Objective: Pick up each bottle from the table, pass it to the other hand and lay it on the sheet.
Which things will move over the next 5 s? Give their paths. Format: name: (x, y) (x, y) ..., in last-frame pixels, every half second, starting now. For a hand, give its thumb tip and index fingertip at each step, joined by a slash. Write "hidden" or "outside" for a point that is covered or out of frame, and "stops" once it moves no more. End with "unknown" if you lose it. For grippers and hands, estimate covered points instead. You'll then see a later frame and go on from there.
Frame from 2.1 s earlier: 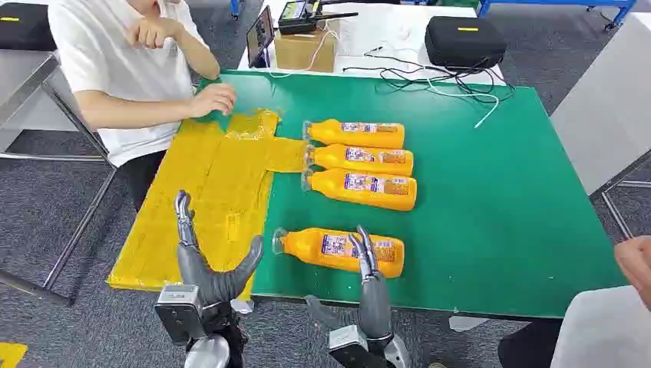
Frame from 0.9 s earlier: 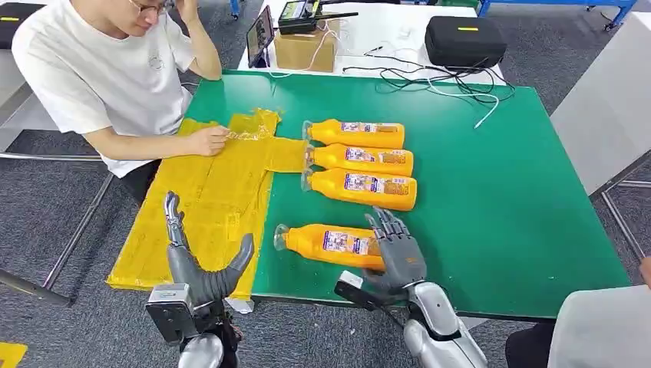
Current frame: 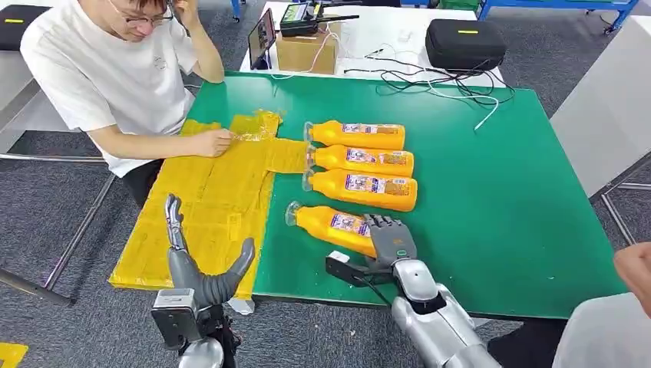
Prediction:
orange detergent bottle: (348, 231) (352, 235) (346, 246) (333, 254) (303, 272) (299, 278) (295, 283) (285, 279) (265, 260) (239, 242) (206, 237)
left robot hand: (249, 239)/(172, 195) (247, 243)/(174, 204) (264, 257)/(204, 216) (291, 278)/(250, 230) (309, 294)/(263, 249) (309, 294)/(274, 248) (308, 294)/(285, 247) (306, 284)/(279, 244) (290, 270)/(256, 231) (260, 266)/(254, 214) (236, 256)/(230, 210)
right robot hand: (362, 260)/(365, 216) (372, 263)/(372, 221) (369, 281)/(370, 234) (349, 291)/(360, 240) (318, 312)/(324, 256) (310, 316)/(318, 256) (302, 320)/(311, 255) (299, 333)/(310, 254) (308, 335)/(312, 246) (317, 324)/(318, 240) (317, 322)/(314, 239)
seated person's right hand: (227, 132)/(233, 136) (228, 135)/(233, 140) (226, 135)/(231, 140) (224, 132)/(229, 137) (212, 128)/(218, 135) (188, 140)/(195, 149) (165, 151)/(171, 163) (155, 156)/(161, 169) (155, 156)/(161, 168) (153, 156)/(158, 167) (159, 147)/(163, 157)
seated person's left hand: (176, 12)/(169, 2) (171, 13)/(167, 2) (158, 14)/(149, 6) (147, 36)/(139, 36) (143, 95)/(139, 108) (147, 117)/(147, 130) (151, 140)/(155, 153) (152, 148)/(157, 162) (150, 148)/(155, 161) (150, 147)/(154, 159) (154, 141)/(159, 154)
operator's hand with red bracelet: (631, 247)/(615, 257) (623, 234)/(602, 244) outside outside outside outside outside outside (609, 275)/(585, 289) (535, 211)/(493, 219) (515, 207)/(471, 217)

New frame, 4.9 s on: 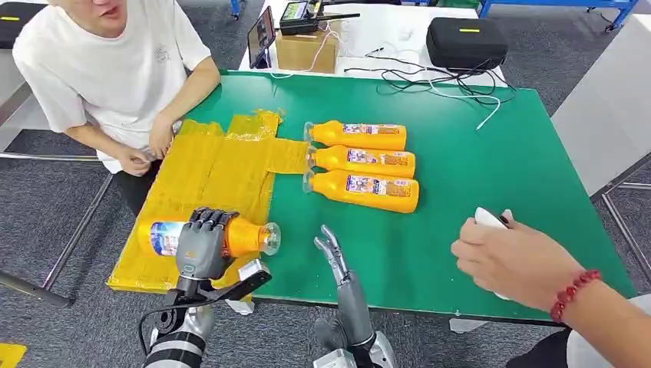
orange detergent bottle: (205, 238) (206, 232) (231, 233) (250, 238) (252, 238) (244, 237) (234, 219) (218, 147) (217, 140) stops
orange detergent bottle: (363, 191) (365, 191) (371, 198) (386, 230) (392, 257) (383, 259) (377, 261) (378, 259) (382, 251) (381, 248) (375, 239)
left robot hand: (236, 258)/(230, 212) (236, 247)/(232, 202) (259, 238)/(261, 195) (279, 246)/(290, 205) (289, 247)/(295, 203) (294, 244)/(281, 185) (303, 249)/(260, 181) (305, 266)/(258, 205) (312, 272)/(267, 210) stops
right robot hand: (317, 322)/(315, 239) (313, 319)/(306, 238) (316, 316)/(308, 237) (320, 315)/(312, 232) (321, 315)/(314, 231) (317, 320)/(313, 240) (302, 343)/(303, 257) (350, 294)/(357, 235) (377, 276)/(380, 222) (387, 273)/(396, 219) (390, 263)/(396, 219)
seated person's right hand: (145, 156)/(150, 167) (212, 114)/(219, 119) (332, 174)/(353, 173) (349, 219)/(376, 219) (350, 245)/(378, 247) (320, 239)/(344, 242) (221, 206)/(233, 204) (201, 128)/(204, 140) (195, 128)/(199, 142) (157, 151)/(160, 164) (161, 158)/(165, 169)
seated person's left hand: (152, 145)/(158, 158) (166, 124)/(166, 137) (165, 135)/(169, 149) (168, 139)/(172, 151) (169, 140)/(173, 151) (167, 137)/(170, 150) (164, 134)/(167, 148) stops
operator's hand with red bracelet: (508, 211)/(467, 222) (544, 190)/(488, 199) (582, 209)/(520, 206) (616, 193)/(539, 190) (640, 171)/(566, 172) (645, 145)/(614, 157) outside outside outside outside outside

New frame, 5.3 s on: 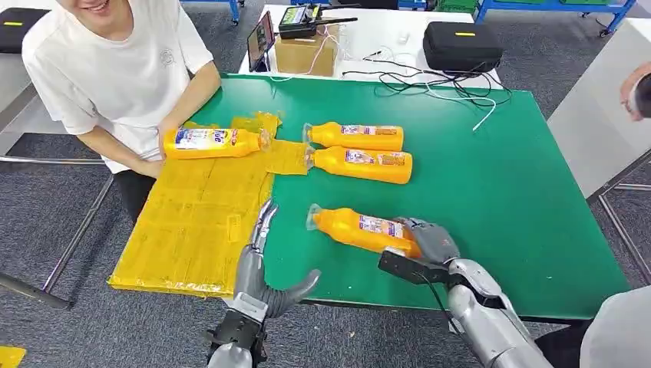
orange detergent bottle: (370, 233) (350, 236) (329, 229) (304, 230) (290, 251) (290, 266) (287, 255) (283, 242) (262, 234) (233, 227) (205, 223)
orange detergent bottle: (361, 165) (363, 164) (364, 164) (364, 163) (363, 163) (363, 163) (366, 173) (370, 183) (368, 208) (362, 240) (359, 257)
left robot hand: (318, 271)/(274, 204) (317, 272)/(273, 204) (316, 280)/(277, 212) (311, 286)/(273, 230) (306, 285)/(271, 229) (307, 287)/(295, 228) (309, 273)/(282, 225) (312, 259)/(265, 218) (294, 250)/(256, 210) (265, 245)/(250, 202) (238, 237)/(235, 196)
right robot hand: (393, 256)/(397, 219) (372, 269)/(378, 223) (345, 269)/(358, 216) (317, 274)/(333, 216) (304, 295)/(313, 236) (304, 305)/(307, 246) (307, 301)/(318, 234) (311, 296)/(329, 221) (336, 287)/(354, 212) (371, 276)/(387, 204) (391, 265)/(404, 198)
seated person's right hand: (164, 163)/(168, 172) (164, 161)/(169, 170) (164, 159)/(168, 168) (163, 158)/(167, 168) (162, 154)/(165, 163) (145, 120)/(149, 130) (227, 138)/(240, 145) (318, 165)/(341, 169) (298, 146)/(317, 150) (221, 105)/(232, 111) (153, 103)/(161, 116)
operator's hand with red bracelet: (636, 114)/(623, 96) outside outside outside outside outside outside (647, 259)/(632, 274) (595, 245)/(569, 260) (516, 223)/(475, 239) (490, 201)/(436, 217)

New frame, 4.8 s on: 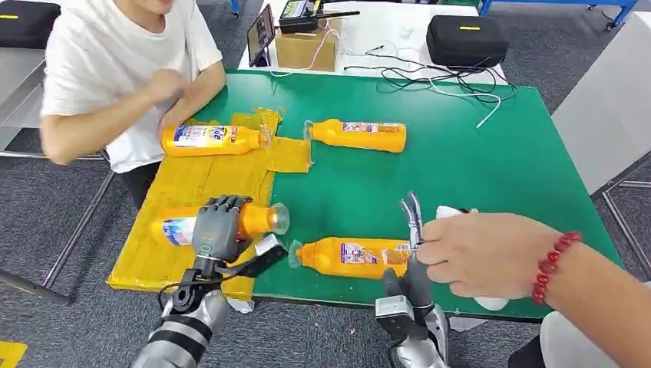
orange detergent bottle: (218, 224) (198, 222) (210, 218) (222, 213) (205, 167) (207, 161) stops
orange detergent bottle: (359, 257) (359, 257) (359, 257) (359, 257) (359, 257) (359, 257) (359, 252) (354, 243) (349, 234) (337, 240) (309, 253)
left robot hand: (250, 242)/(247, 198) (233, 232)/(229, 191) (247, 223)/(247, 177) (262, 213)/(265, 163) (296, 230)/(264, 163) (305, 274)/(267, 209) (314, 277)/(276, 212) (314, 272)/(274, 208) (314, 268)/(273, 204) (301, 257)/(250, 195) (262, 233)/(189, 181)
right robot hand: (390, 270)/(404, 200) (391, 261)/(404, 196) (388, 263)/(400, 197) (384, 264)/(396, 197) (363, 283)/(377, 210) (393, 287)/(408, 229) (401, 278)/(408, 222) (390, 266)/(395, 216) (378, 254)/(382, 210) (370, 259)/(370, 214) (349, 272)/(344, 226)
seated person's right hand: (180, 82)/(186, 89) (137, 125)/(147, 141) (158, 158)/(163, 177) (178, 191)/(180, 213) (164, 155)/(168, 171) (162, 144)/(165, 163) (156, 157)/(161, 169) stops
seated person's left hand: (160, 133)/(165, 149) (159, 135)/(164, 150) (160, 135)/(164, 150) (161, 134)/(165, 150) (158, 134)/(161, 147) (195, 118)/(186, 133) (161, 132)/(155, 148) (162, 133)/(157, 148) (163, 134)/(159, 148) (161, 135)/(155, 150) (156, 138)/(148, 153)
operator's hand with red bracelet: (474, 211)/(425, 228) (513, 190)/(458, 205) (573, 172)/(529, 185) (633, 155)/(600, 165) outside outside outside outside (616, 144)/(593, 120) (628, 137)/(604, 109) (631, 112)/(625, 71)

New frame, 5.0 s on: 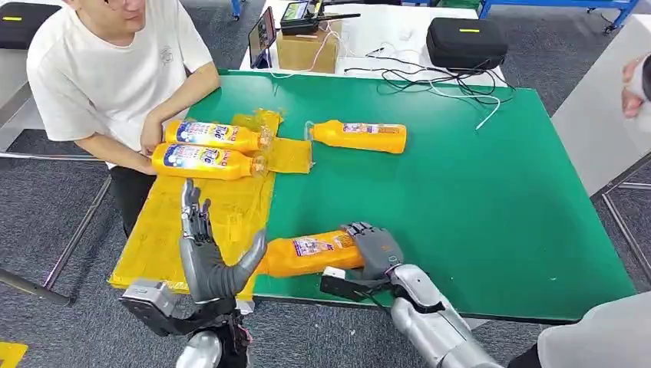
orange detergent bottle: (309, 253) (344, 218) (370, 202) (330, 211) (295, 227) (287, 240) (289, 245) (287, 248) (271, 235) (243, 219) (219, 207)
orange detergent bottle: (358, 135) (358, 135) (358, 135) (358, 135) (358, 135) (362, 146) (370, 203) (349, 254) stops
left robot hand: (262, 233)/(189, 181) (211, 235)/(164, 202) (211, 246)/(164, 204) (258, 256)/(201, 199) (288, 269)/(232, 217) (308, 286)/(255, 238) (308, 285)/(259, 238) (297, 277)/(260, 244) (289, 260)/(241, 236) (266, 239)/(207, 223) (245, 223)/(189, 200)
right robot hand: (349, 272)/(344, 226) (359, 253)/(373, 212) (363, 241)/(392, 206) (331, 253)/(356, 209) (302, 268)/(323, 220) (292, 277)/(314, 233) (294, 284)/(314, 236) (297, 300)/(309, 235) (300, 293)/(310, 228) (309, 297)/(313, 234) (311, 302)/(314, 241)
seated person's right hand: (156, 162)/(161, 172) (154, 161)/(159, 171) (154, 162)/(159, 172) (152, 158)/(157, 172) (212, 138)/(224, 143) (305, 131)/(326, 121) (339, 192)/(367, 183) (275, 169)/(294, 166) (161, 118)/(167, 126) (147, 144)/(152, 153) (147, 147)/(152, 155)

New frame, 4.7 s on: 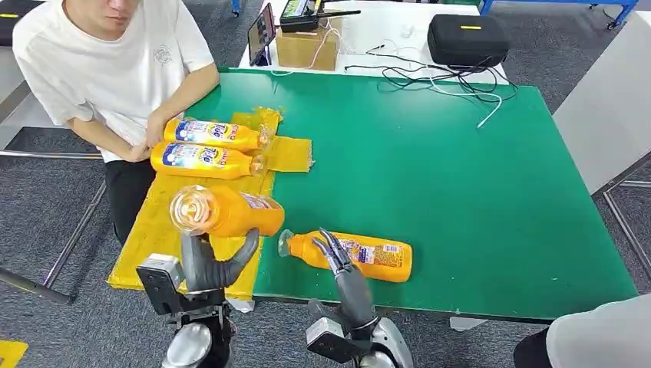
orange detergent bottle: (230, 212) (211, 204) (202, 204) (203, 211) (202, 211) (202, 210) (214, 214) (221, 212) (227, 208) stops
left robot hand: (254, 230)/(192, 216) (238, 218)/(187, 190) (221, 219)/(189, 181) (209, 230)/(197, 191) (209, 230)/(197, 191) (209, 230)/(197, 191) (221, 235)/(210, 194) (237, 228)/(232, 191) (259, 221)/(263, 190) (283, 224)/(292, 196) (287, 222)/(295, 190)
right robot hand: (311, 302)/(314, 239) (311, 303)/(313, 243) (307, 305)/(307, 246) (303, 308)/(294, 248) (302, 308)/(286, 249) (302, 308)/(286, 249) (303, 306)/(287, 247) (302, 302)/(289, 244) stops
seated person's right hand: (146, 145)/(152, 155) (148, 147)/(153, 156) (148, 148)/(154, 157) (149, 149)/(154, 157) (151, 149)/(156, 158) (151, 150)/(156, 158) (153, 149)/(158, 158) (157, 149)/(162, 159) (160, 150)/(165, 160) (134, 121)/(142, 129) (153, 154)/(161, 176)
seated person's left hand: (160, 131)/(153, 146) (160, 131)/(153, 146) (161, 131)/(154, 146) (161, 131)/(154, 146) (162, 131)/(156, 146) (162, 131)/(156, 146) (165, 130)/(160, 145) stops
operator's hand with red bracelet: outside outside (584, 245)/(509, 248) (542, 231)/(485, 243) (532, 194)/(484, 210) (525, 179)/(480, 194) (534, 170)/(490, 184) (554, 149)/(513, 161) (578, 127)/(540, 137) (612, 113)/(574, 120) outside

